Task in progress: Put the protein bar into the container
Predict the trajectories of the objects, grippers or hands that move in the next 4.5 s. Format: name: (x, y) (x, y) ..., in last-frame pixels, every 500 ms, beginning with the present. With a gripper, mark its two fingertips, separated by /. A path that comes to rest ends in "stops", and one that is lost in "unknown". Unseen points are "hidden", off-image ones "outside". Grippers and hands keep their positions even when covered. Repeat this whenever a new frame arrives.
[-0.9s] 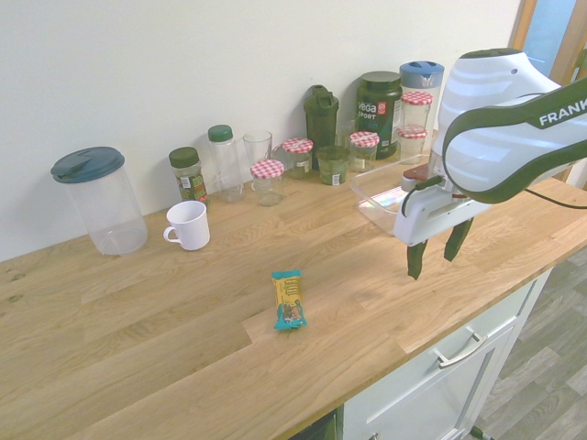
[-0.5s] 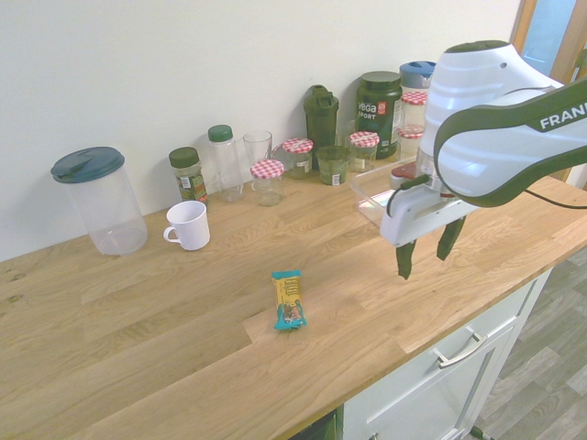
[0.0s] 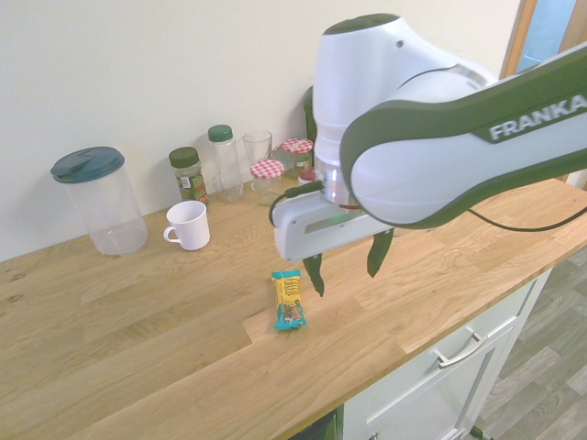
yellow and teal protein bar: (289, 301) (289, 301) (289, 301) (289, 301) (289, 301) (292, 300) (317, 257) (381, 204) (434, 179) (431, 187)
robot gripper: (322, 296)/(371, 277) (288, 304)/(337, 289) (276, 308)/(324, 294) (267, 311)/(313, 299) (269, 307)/(310, 297) (281, 304)/(301, 299) (305, 259)/(325, 256) (369, 207)/(389, 205) (423, 182)/(442, 181) (422, 178)/(443, 177)

